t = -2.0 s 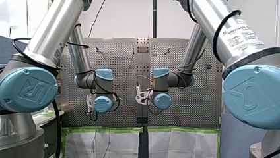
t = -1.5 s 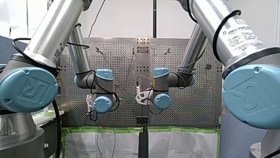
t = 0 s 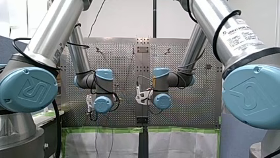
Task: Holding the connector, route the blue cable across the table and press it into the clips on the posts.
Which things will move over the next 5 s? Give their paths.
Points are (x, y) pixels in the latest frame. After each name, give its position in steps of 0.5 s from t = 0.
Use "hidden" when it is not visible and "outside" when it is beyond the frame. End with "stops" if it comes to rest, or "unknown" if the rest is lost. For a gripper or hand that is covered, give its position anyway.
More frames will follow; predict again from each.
robot's left gripper: (114, 95) (114, 95) (114, 95) (114, 95) (114, 95) (114, 95) (114, 95) (114, 95) (114, 95) (113, 96) (108, 94)
robot's right gripper: (150, 94) (150, 94) (150, 94) (150, 94) (150, 94) (150, 94) (150, 94) (150, 94) (149, 94) (149, 95) (150, 103)

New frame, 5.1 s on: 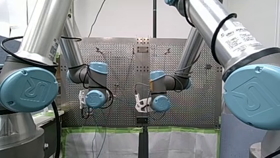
thin blue cable with connector: (106, 121) (106, 114) (102, 104) (98, 95) (96, 92) (93, 92) (92, 92) stops
robot's left gripper: (108, 94) (107, 89) (102, 73) (98, 54) (95, 50) (91, 51) (90, 46) (89, 46) (88, 49) stops
robot's right gripper: (150, 104) (145, 97) (136, 74) (132, 51) (128, 51) (124, 53) (121, 49) (118, 49) (118, 45) (116, 48) (118, 50)

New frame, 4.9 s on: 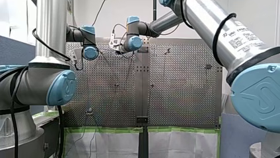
robot's left gripper: (88, 49) (89, 53) (85, 51) (87, 53) (85, 55) (86, 56) (87, 54) (92, 48) (98, 46) (104, 47) (107, 48)
robot's right gripper: (117, 51) (120, 48) (122, 49) (123, 49) (124, 50) stops

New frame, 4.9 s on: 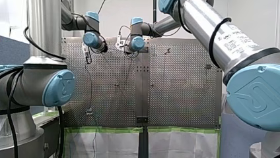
robot's left gripper: (106, 47) (108, 50) (109, 52) (108, 52) (108, 51) (107, 54) (107, 63) (105, 78) (106, 80) (107, 86) (106, 87)
robot's right gripper: (126, 51) (126, 51) (126, 51) (126, 51) (125, 51) (123, 54) (123, 63) (125, 72) (126, 80) (127, 82) (128, 86)

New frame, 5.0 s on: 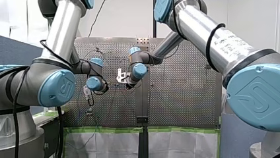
thin blue cable with connector: (88, 91) (89, 91) (89, 90) (90, 89) (91, 89) (92, 89) stops
robot's left gripper: (106, 87) (105, 86) (105, 87) (104, 84) (104, 84) (104, 87) (106, 85) (109, 85) (116, 85) (122, 82) (125, 82)
robot's right gripper: (128, 86) (130, 86) (132, 85) (135, 83) (137, 82) (140, 82) stops

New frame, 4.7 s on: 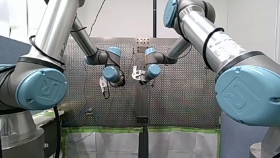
thin blue cable with connector: (94, 89) (94, 89) (94, 89) (94, 88) (95, 88) (95, 87) (95, 85) (95, 83) (95, 81) (96, 79) (96, 78)
robot's left gripper: (123, 81) (126, 83) (126, 86) (126, 85) (127, 83) (125, 82) (125, 74) (127, 63) (127, 55) (125, 50) (124, 50)
robot's right gripper: (141, 82) (141, 82) (141, 82) (142, 82) (143, 82) (143, 81) (144, 72) (146, 65) (148, 49) stops

